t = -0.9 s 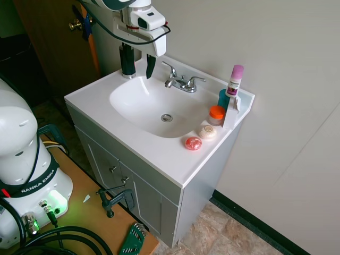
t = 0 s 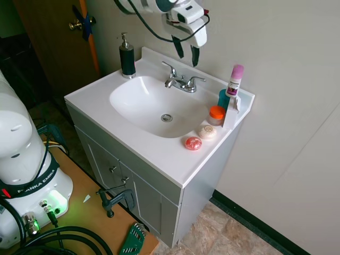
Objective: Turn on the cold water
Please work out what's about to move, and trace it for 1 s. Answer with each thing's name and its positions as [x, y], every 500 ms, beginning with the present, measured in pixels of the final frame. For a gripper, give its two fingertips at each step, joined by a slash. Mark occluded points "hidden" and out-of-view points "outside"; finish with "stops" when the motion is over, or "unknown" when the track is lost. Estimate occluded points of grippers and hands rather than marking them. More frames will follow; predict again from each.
robot gripper with black fingers: [182, 58]/[194, 66] [201, 74]/[213, 82] [199, 84]/[210, 92]

